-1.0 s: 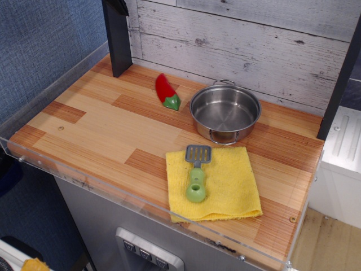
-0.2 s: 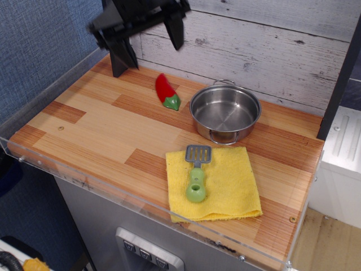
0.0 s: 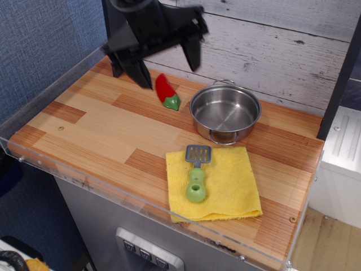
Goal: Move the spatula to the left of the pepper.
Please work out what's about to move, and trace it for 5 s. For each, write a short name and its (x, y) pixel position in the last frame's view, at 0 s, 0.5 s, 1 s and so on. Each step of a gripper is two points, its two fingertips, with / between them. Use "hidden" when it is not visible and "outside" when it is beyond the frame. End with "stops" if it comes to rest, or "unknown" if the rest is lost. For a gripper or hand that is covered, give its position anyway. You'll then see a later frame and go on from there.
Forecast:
spatula with green handle: (197, 172) (197, 172) (197, 172) (197, 172) (195, 172) (193, 166) (200, 129) (168, 64) (129, 33) (121, 46) (123, 59)
black robot gripper: (148, 88)/(195, 70) (165, 129)/(213, 116) (182, 171)/(231, 162) (172, 186)/(220, 179) (171, 198)/(209, 194) (180, 191)/(208, 188) (188, 154)/(218, 150) (157, 90)/(186, 80) (124, 59)/(149, 49) (116, 69)/(139, 59) (120, 80)/(141, 72)

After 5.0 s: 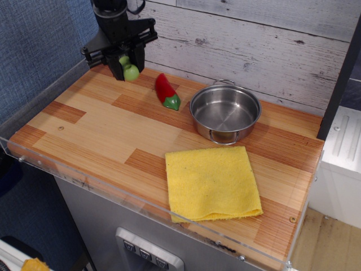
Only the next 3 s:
spatula with green handle: (123, 59) (128, 66) (137, 74) (138, 78) (136, 84) stops
black robot gripper: (120, 80)/(141, 72) (125, 86)/(145, 78) (134, 92)/(152, 84) (133, 95)/(155, 86) (130, 102)/(158, 90) (125, 73)/(158, 62) (122, 44)/(162, 31)

